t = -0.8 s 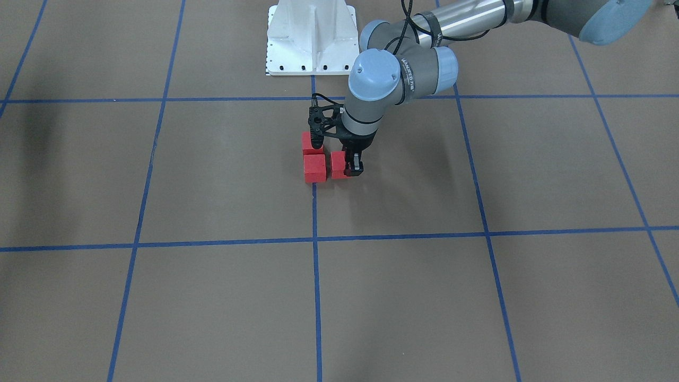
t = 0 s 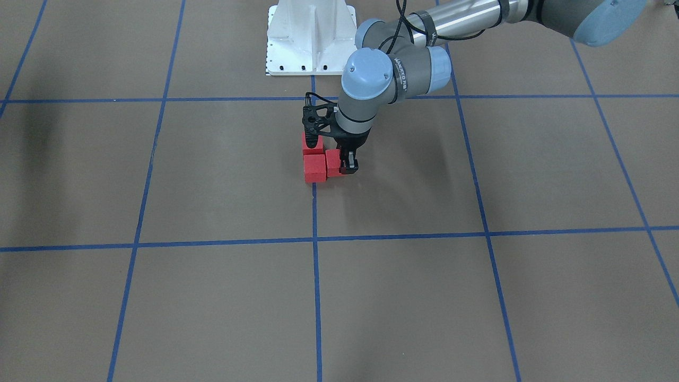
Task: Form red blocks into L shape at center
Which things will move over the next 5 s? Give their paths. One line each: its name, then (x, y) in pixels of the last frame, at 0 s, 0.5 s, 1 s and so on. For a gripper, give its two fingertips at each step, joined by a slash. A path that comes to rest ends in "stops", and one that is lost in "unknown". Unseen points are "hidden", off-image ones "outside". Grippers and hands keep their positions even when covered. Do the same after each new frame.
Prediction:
robot's left gripper: (342, 172)/(340, 154) (341, 172)/(339, 154) (342, 173)/(340, 155) (342, 174)/(340, 156) (343, 174)/(341, 156) (343, 177)/(340, 152) (355, 184)/(348, 151) (474, 198)/(442, 171) (635, 161)/(588, 154) outside outside

